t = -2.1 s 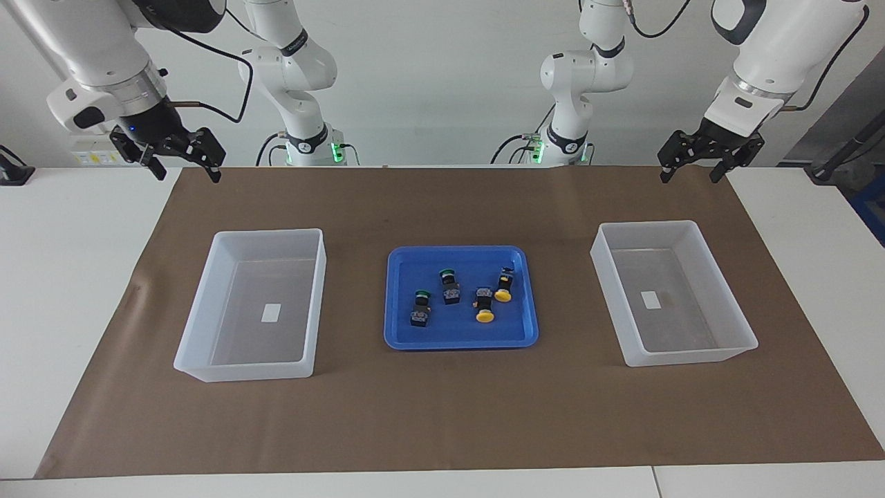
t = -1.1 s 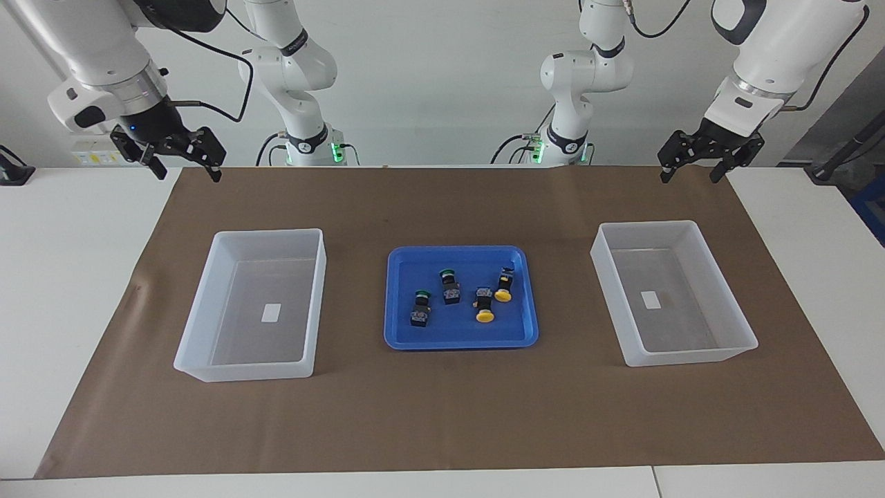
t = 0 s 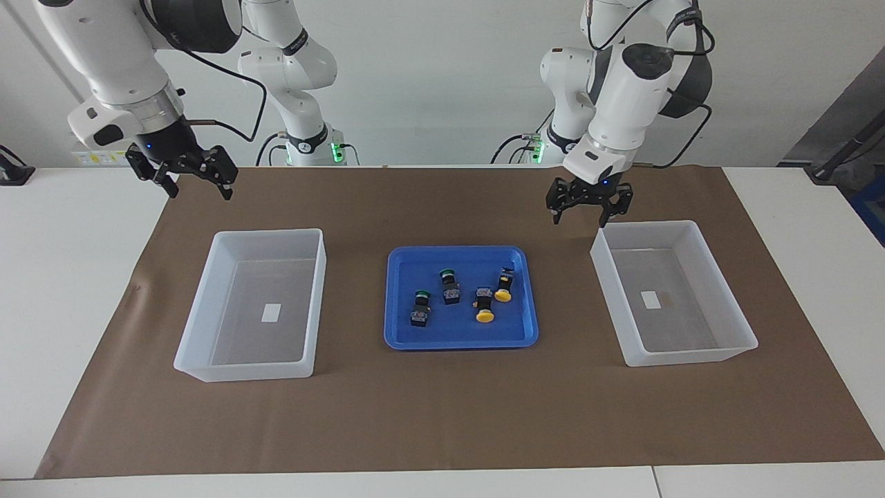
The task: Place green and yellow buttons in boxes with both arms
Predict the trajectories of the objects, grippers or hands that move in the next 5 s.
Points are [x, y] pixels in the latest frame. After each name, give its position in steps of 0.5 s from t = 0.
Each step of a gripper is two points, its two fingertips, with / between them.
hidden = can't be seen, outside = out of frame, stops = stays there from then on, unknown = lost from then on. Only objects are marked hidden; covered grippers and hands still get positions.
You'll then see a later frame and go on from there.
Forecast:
green button: [420, 308] [420, 308] [420, 308] [420, 308] [420, 308] [420, 308] [420, 308] [421, 308] [418, 305] [325, 305] [256, 315]
yellow button: [503, 285] [503, 285] [503, 285] [503, 285] [503, 285] [513, 275] [534, 268] [578, 279] [631, 294] [668, 320] [683, 337]
robot's left gripper: [561, 221]/[603, 224] [522, 250]/[561, 252] [510, 256]/[548, 259] [491, 274]/[527, 276] [490, 282]/[517, 283] [500, 278]/[512, 279] [534, 264]/[547, 263] [598, 286]/[613, 285] [667, 298]/[682, 298] [677, 321]/[691, 321] [672, 337]/[685, 336]
robot's right gripper: [175, 193]/[226, 196] [215, 241]/[263, 243] [267, 287]/[312, 291] [326, 301]/[367, 308] [371, 305]/[410, 311] [398, 318]/[436, 325] [406, 315]/[439, 320] [415, 318]/[431, 320] [348, 286]/[367, 289] [246, 299]/[266, 298] [247, 328]/[265, 327]

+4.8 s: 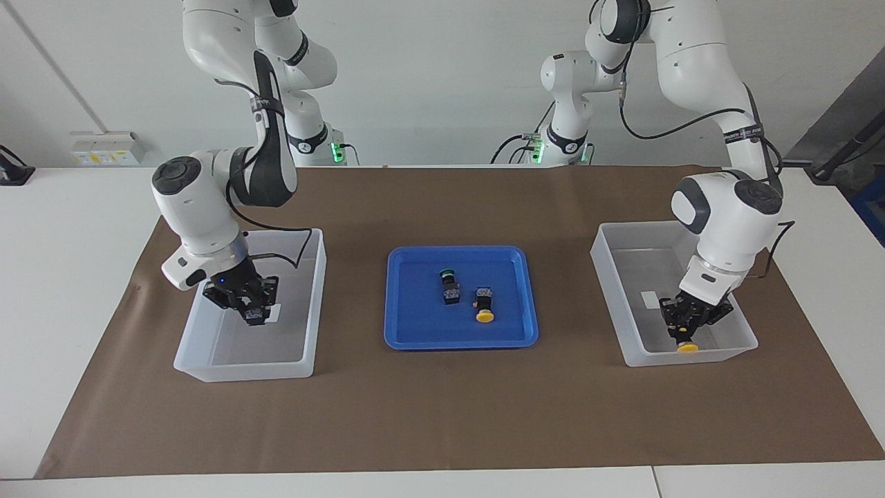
green button: [254, 307] [257, 324] stops
green button: [449, 286] [449, 286] [449, 286] [449, 286] [449, 286] [449, 286] [449, 286] [447, 286] [427, 287] [322, 289] [267, 293]
yellow button: [684, 336] [681, 339] [668, 318] [658, 302] stops
robot's left gripper: [675, 333]/[689, 333] [670, 339]/[684, 338] [667, 342]/[695, 340] [674, 329]/[716, 327] [648, 281]/[693, 283] [582, 273]/[625, 275] [520, 268]/[562, 273] [512, 277]/[552, 280] [497, 288]/[535, 292] [469, 293]/[503, 297] [474, 299]/[490, 301]
robot's right gripper: [247, 315]/[266, 314] [249, 334]/[267, 333] [234, 333]/[276, 326] [241, 300]/[286, 297] [295, 282]/[339, 280] [387, 279]/[428, 276] [427, 293]/[465, 288] [432, 294]/[464, 287] [429, 294]/[446, 291] [310, 294]/[331, 292] [261, 297]/[281, 294]

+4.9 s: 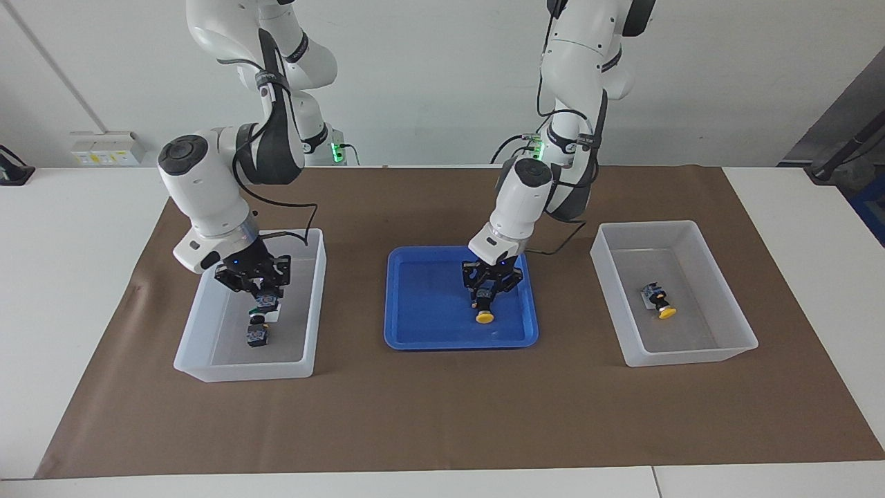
green button: [265, 293] [276, 293] [281, 298] stops
yellow button: [484, 304] [550, 292] [632, 293] [663, 303] [658, 306] [645, 299] [637, 302] stops
robot's left gripper: [473, 298]/[489, 300] [521, 286]/[537, 286] [624, 284]/[639, 281] [653, 297]/[665, 292] [640, 298]/[654, 295] [631, 291]/[646, 289] [627, 289]/[654, 286] [635, 282]/[670, 279] [630, 239]/[673, 240] [660, 206]/[710, 207] [663, 200]/[711, 201]
robot's right gripper: [260, 298]/[280, 295] [269, 298]/[288, 294] [261, 299]/[293, 292] [248, 294]/[290, 293] [220, 260]/[265, 260] [185, 209]/[233, 210] [176, 181]/[225, 183] stops

